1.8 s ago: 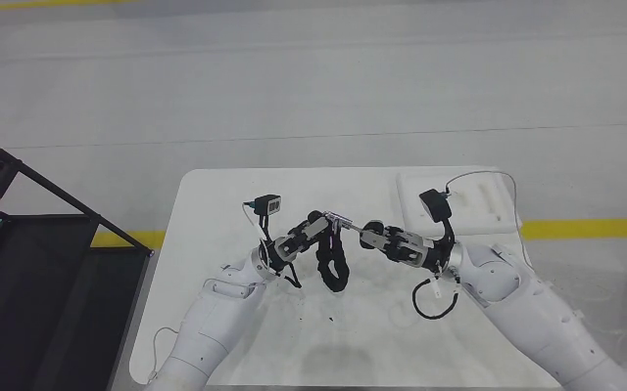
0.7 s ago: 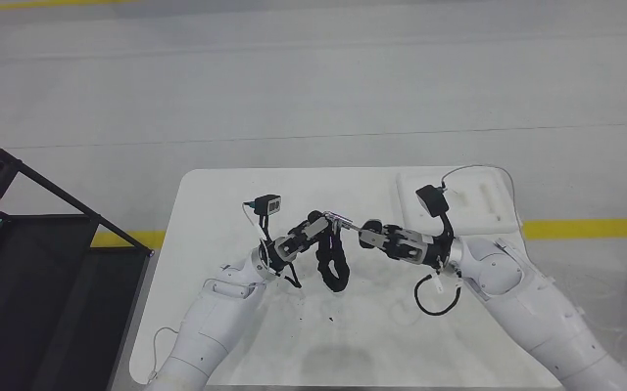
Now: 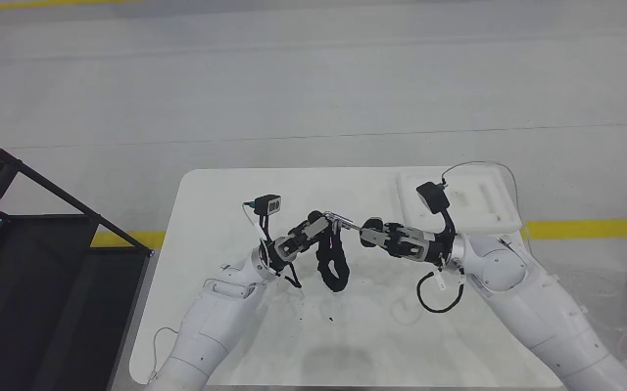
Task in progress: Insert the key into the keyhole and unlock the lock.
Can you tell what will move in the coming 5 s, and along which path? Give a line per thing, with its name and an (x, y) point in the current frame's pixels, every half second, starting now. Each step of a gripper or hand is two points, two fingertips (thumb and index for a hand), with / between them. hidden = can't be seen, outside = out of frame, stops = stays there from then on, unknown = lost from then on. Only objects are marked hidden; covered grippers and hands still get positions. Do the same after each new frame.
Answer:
robot's right gripper: (357, 234)/(357, 234) (355, 234)/(355, 234) (353, 233)/(352, 233) (367, 248)/(358, 220) (384, 258)/(371, 222) (379, 248)/(374, 223) (369, 259)/(370, 233) (360, 265)/(363, 237) (355, 261)/(359, 233) (350, 255)/(356, 229) (349, 245)/(357, 223)

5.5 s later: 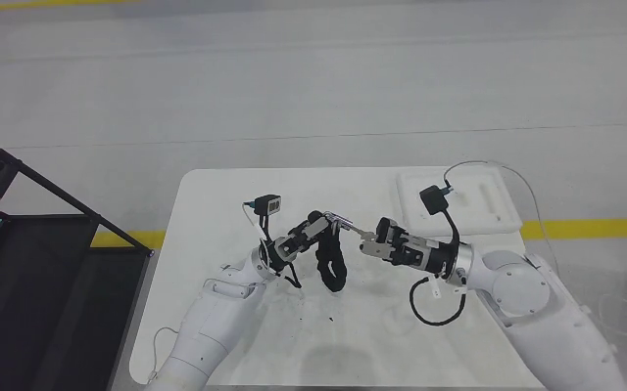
robot's right gripper: (360, 251)/(369, 230) (357, 274)/(365, 245) (358, 262)/(370, 238) (362, 260)/(375, 240) (362, 260)/(375, 240) (355, 252)/(373, 238) (346, 251)/(369, 237) (342, 243)/(367, 232) (341, 241)/(370, 233) (340, 247)/(371, 236) (336, 247)/(370, 236)

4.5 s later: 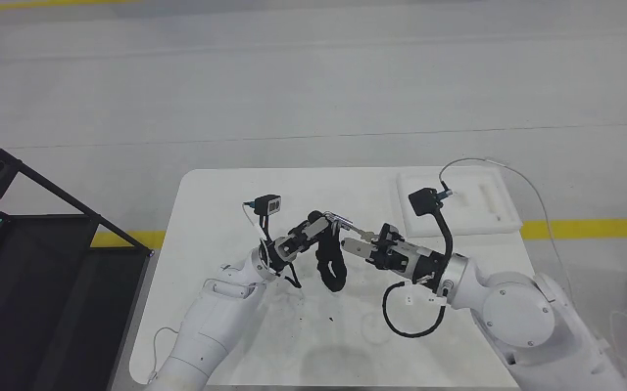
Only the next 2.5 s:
robot's right gripper: (340, 247)/(370, 236) (336, 247)/(370, 236) (332, 242)/(366, 232) (329, 238)/(363, 228) (330, 233)/(364, 226) (374, 227)/(392, 226)

